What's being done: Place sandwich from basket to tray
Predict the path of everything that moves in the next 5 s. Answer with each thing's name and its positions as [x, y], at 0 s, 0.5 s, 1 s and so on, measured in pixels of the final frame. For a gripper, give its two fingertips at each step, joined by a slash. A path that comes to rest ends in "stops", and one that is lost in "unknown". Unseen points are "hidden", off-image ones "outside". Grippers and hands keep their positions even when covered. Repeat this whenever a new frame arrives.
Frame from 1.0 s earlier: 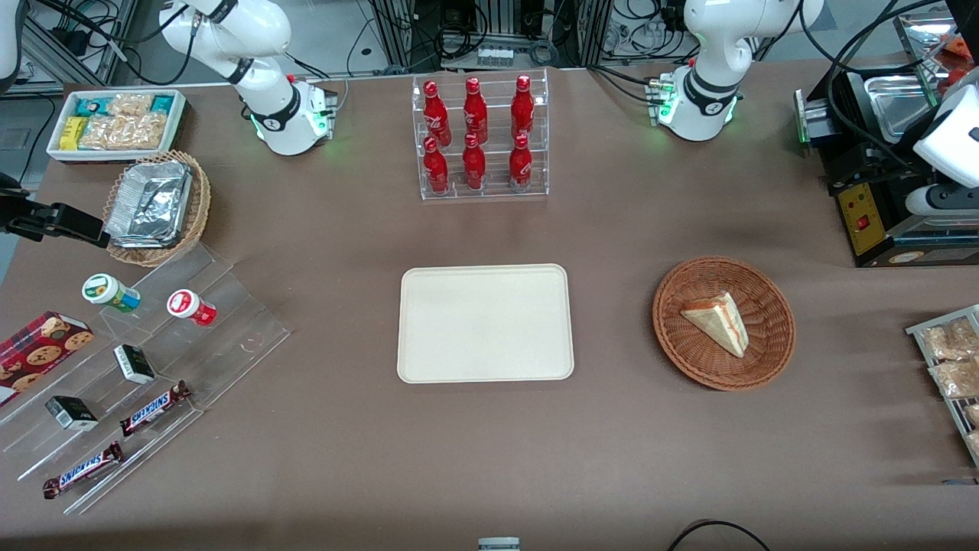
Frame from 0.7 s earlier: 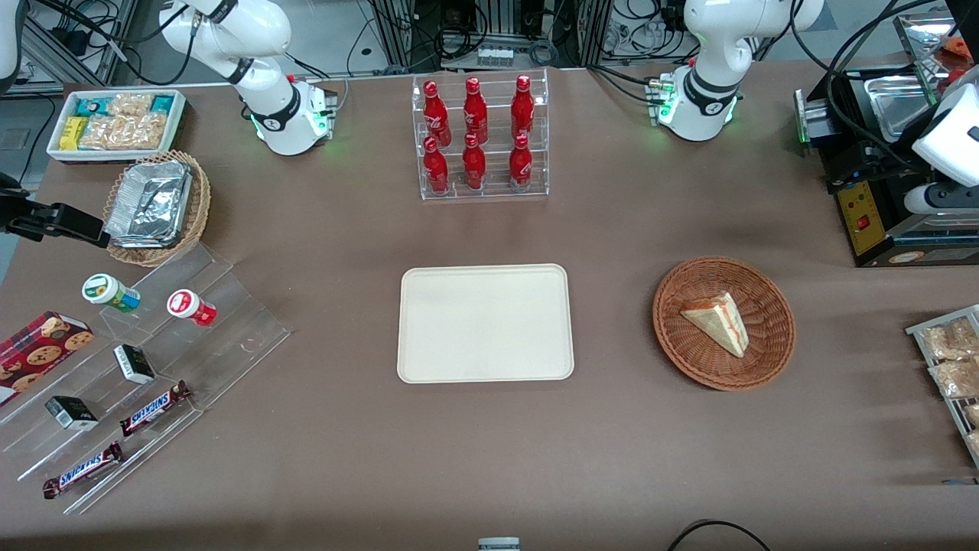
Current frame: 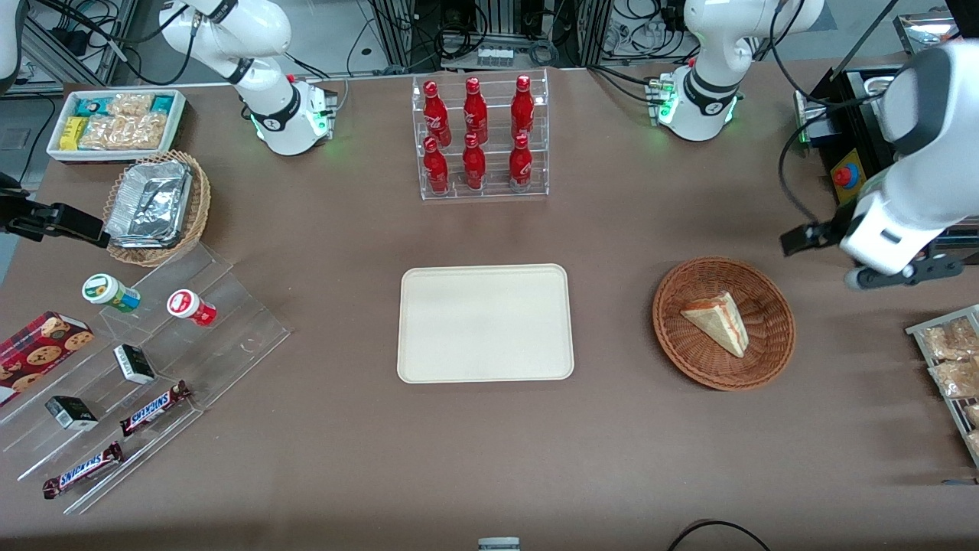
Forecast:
triangular sandwich: [719, 321] [719, 321] [719, 321] [719, 321] [719, 322] [718, 314] [632, 307] [541, 307] [491, 312] [483, 315] [483, 315]
gripper: [789, 249]/[844, 240] [741, 302]/[777, 278] [714, 315]/[742, 288] [706, 320]/[732, 294] [709, 318]/[722, 306] [715, 305]/[724, 297] [625, 279]/[638, 274] [520, 280]/[533, 278] [483, 292]/[496, 291] [472, 299]/[496, 298] [472, 293]/[514, 289]

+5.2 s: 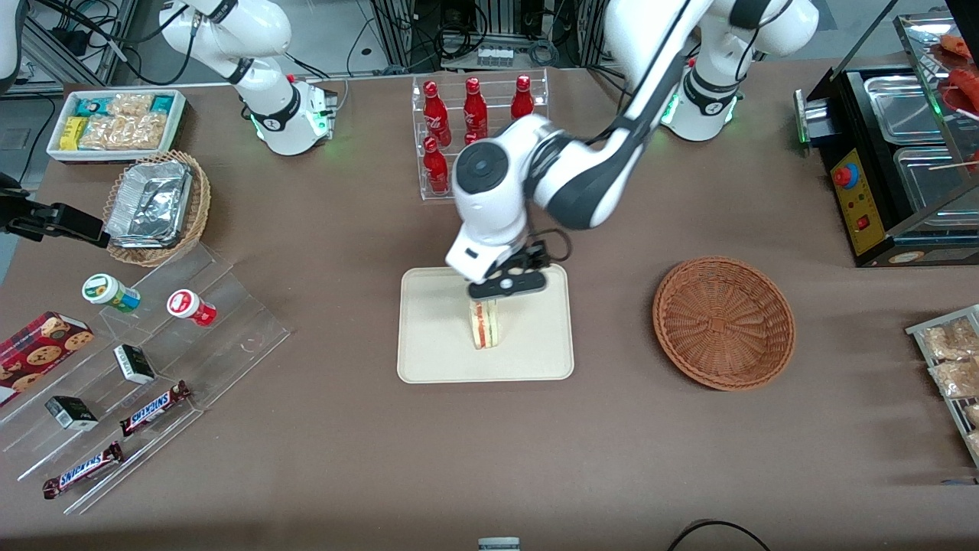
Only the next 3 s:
gripper: [489, 282]/[535, 274] [594, 263]/[645, 238] [721, 255]/[776, 225] [809, 237]/[871, 214] [819, 228]/[882, 207] [864, 202]/[926, 190] [866, 172]/[930, 163]

